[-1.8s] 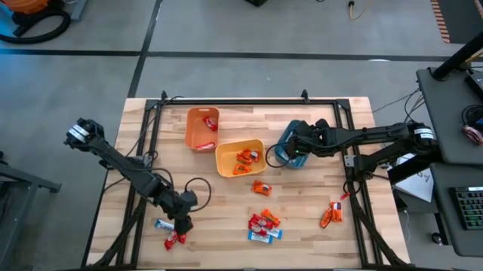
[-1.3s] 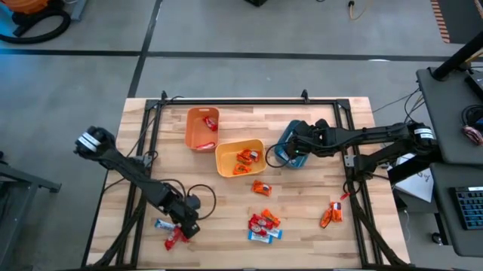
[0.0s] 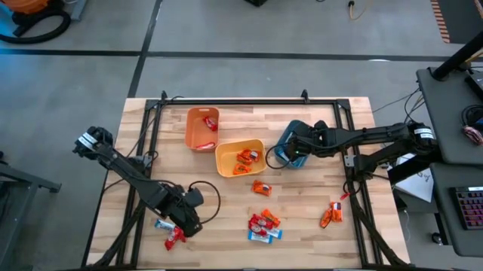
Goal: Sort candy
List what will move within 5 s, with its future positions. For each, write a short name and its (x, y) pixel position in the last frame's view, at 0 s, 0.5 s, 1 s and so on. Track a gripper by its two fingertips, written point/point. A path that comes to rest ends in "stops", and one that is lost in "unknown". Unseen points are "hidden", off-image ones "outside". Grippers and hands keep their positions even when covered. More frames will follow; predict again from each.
robot's left gripper: (194, 214)/(194, 214) (189, 219)/(194, 225) (185, 218)/(190, 226) (188, 221)/(189, 224) (194, 217)/(194, 217) (190, 217)/(192, 221) (185, 218)/(192, 228) (188, 222)/(190, 224) (192, 213)/(192, 213) (207, 174)/(207, 175) (205, 123)/(205, 123)

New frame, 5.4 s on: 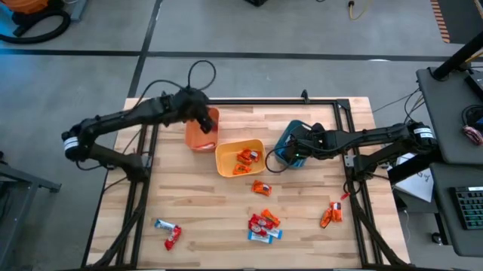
robot's left gripper: (208, 109)/(208, 109) (203, 122)/(203, 122) (204, 121)/(205, 122) (200, 118)/(205, 122) (212, 121)/(216, 126) (220, 157)/(221, 165) (221, 170)/(223, 177) (225, 174)/(226, 182) stops
robot's right gripper: (291, 142)/(296, 137) (291, 142)/(295, 138) (291, 142)/(295, 138) (289, 147)/(295, 142) (288, 166)/(292, 162) (283, 184)/(285, 178) (273, 197)/(273, 188) (268, 196)/(269, 188) (267, 192)/(267, 190) stops

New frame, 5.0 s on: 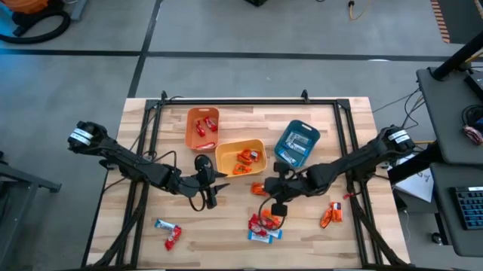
orange candy: (260, 189) (260, 189) (260, 189) (255, 181) (246, 168) (238, 156) (235, 152) (235, 155) (236, 158) (242, 161) (244, 161)
robot's left gripper: (227, 176)/(229, 183) (227, 176)/(229, 183) (227, 176)/(229, 183) (227, 176)/(229, 183) (222, 173)/(223, 181) (214, 167)/(216, 174) (212, 166)/(214, 173) (212, 163)/(214, 171) (210, 163)/(211, 170) (205, 168)/(207, 175) (202, 180)/(203, 186)
robot's right gripper: (264, 190)/(264, 190) (266, 197)/(267, 189) (266, 195)/(267, 188) (267, 191)/(267, 191) (255, 183)/(255, 182) (245, 155)/(245, 155) (239, 151)/(239, 151) (240, 153)/(240, 153) (242, 159)/(242, 159) (245, 161)/(245, 159) (247, 163)/(248, 156)

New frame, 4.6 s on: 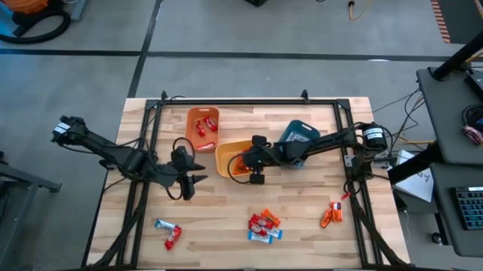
robot's left gripper: (205, 169)/(207, 176) (201, 182)/(202, 188) (200, 183)/(201, 189) (200, 183)/(201, 189) (201, 179)/(202, 185) (198, 192)/(199, 199) (182, 221)/(182, 227) (169, 226)/(169, 233) (165, 223)/(164, 234) (165, 225)/(165, 230) (166, 220)/(166, 224)
robot's right gripper: (245, 162)/(245, 158) (249, 164)/(250, 155) (256, 164)/(256, 154) (243, 158)/(246, 149) (239, 157)/(243, 148) (242, 171)/(243, 162) (259, 188)/(258, 178) (265, 193)/(263, 184) stops

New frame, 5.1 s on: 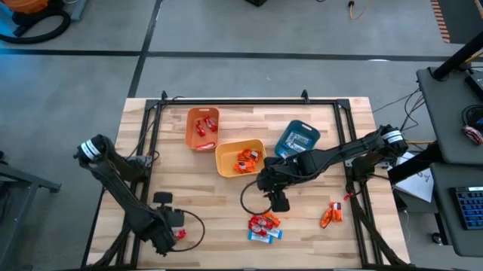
blue and white candy: hidden hidden (224, 168) (229, 167) (235, 166) hidden hidden hidden hidden (286, 145) (286, 145)
robot's left gripper: (169, 216)/(169, 220) (206, 182)/(207, 186) (226, 163)/(228, 166) (233, 163)/(235, 166) (234, 162)/(237, 168) (228, 162)/(232, 173) (222, 168)/(224, 176) (220, 179)/(220, 183) stops
robot's right gripper: (265, 196)/(263, 186) (236, 188)/(236, 177) (235, 174)/(237, 163) (235, 169)/(237, 160) (236, 165)/(236, 164) (259, 140)/(260, 139) (287, 132)/(287, 132) (282, 141)/(282, 141) (281, 143)/(284, 140) (282, 141)/(286, 137) (276, 152)/(279, 148)

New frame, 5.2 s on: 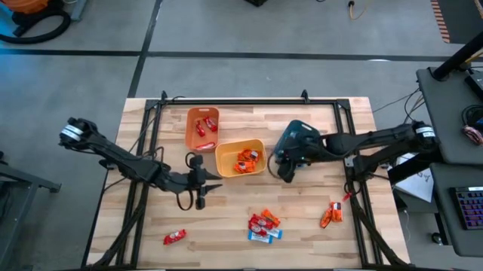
robot's right gripper: (276, 161)/(278, 156) (287, 196)/(289, 191) (321, 224)/(320, 218) (327, 223)/(326, 218) (329, 225)/(325, 215) (326, 223)/(325, 220) (321, 218)/(321, 218) (301, 206)/(301, 206) (307, 217)/(308, 210) (309, 219)/(311, 212) (317, 220)/(318, 211)

